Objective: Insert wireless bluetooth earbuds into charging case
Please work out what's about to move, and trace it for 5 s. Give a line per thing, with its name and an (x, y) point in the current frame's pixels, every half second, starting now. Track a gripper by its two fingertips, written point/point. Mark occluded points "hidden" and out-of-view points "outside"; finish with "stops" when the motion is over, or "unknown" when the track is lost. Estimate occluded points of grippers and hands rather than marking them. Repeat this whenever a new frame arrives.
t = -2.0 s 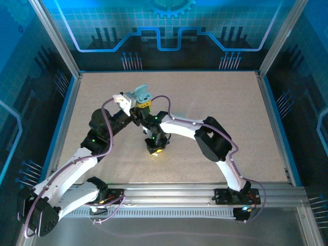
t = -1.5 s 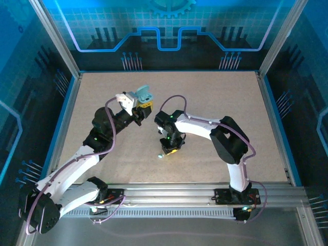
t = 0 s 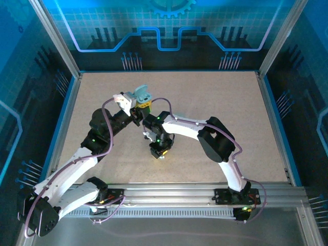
blue charging case: (142, 95) (142, 95) (142, 95) (143, 95) (143, 95) (152, 100) (163, 107) (167, 112) stops
robot's left gripper: (143, 94)/(149, 99) (143, 94)/(149, 99) (143, 94)/(149, 99) (143, 94)/(150, 99) (144, 94)/(150, 99) (152, 98)/(157, 103) (167, 108)/(170, 114) (171, 112)/(173, 119) stops
robot's right gripper: (158, 157)/(162, 154) (156, 156)/(161, 152) (158, 158)/(162, 155) (159, 158)/(163, 156) (161, 157)/(163, 155) (176, 131)/(178, 131) (181, 115)/(183, 115) (177, 113)/(178, 114) (173, 113)/(174, 113) (171, 112)/(173, 112) (169, 111)/(171, 111)

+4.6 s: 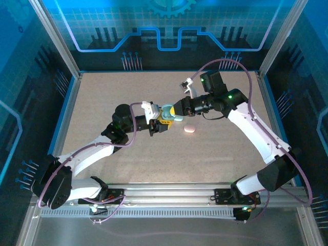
robot's right gripper: (171, 112)/(173, 112) (169, 111)/(171, 111) (169, 112)/(172, 112) (170, 111)/(174, 111) (172, 111)/(175, 111) (171, 111)/(176, 111) (171, 111)/(177, 110) (174, 112)/(179, 111) (176, 114)/(180, 114) (176, 111)/(181, 110) (176, 109)/(181, 109)

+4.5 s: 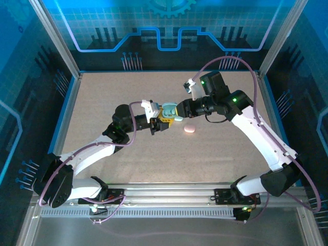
blue charging case: (169, 111) (169, 111) (170, 111) (171, 113) (172, 113) (173, 114) (172, 113) (174, 115) (176, 124) (178, 133) (179, 140)
robot's left gripper: (172, 110)/(174, 117) (172, 110)/(174, 117) (172, 110)/(175, 117) (174, 112)/(177, 119) (175, 111)/(177, 118) (175, 111)/(177, 118) (175, 110)/(178, 117) (173, 107)/(179, 122) (157, 97)/(169, 111) (146, 96)/(162, 107) (111, 101)/(131, 103)
robot's right gripper: (176, 111)/(181, 110) (176, 110)/(181, 109) (184, 98)/(191, 99) (174, 96)/(182, 98) (171, 102)/(179, 104) (172, 111)/(179, 113) (172, 114)/(174, 116) (178, 114)/(180, 116) (179, 138)/(182, 140) (178, 140)/(185, 143) (208, 115)/(225, 116)

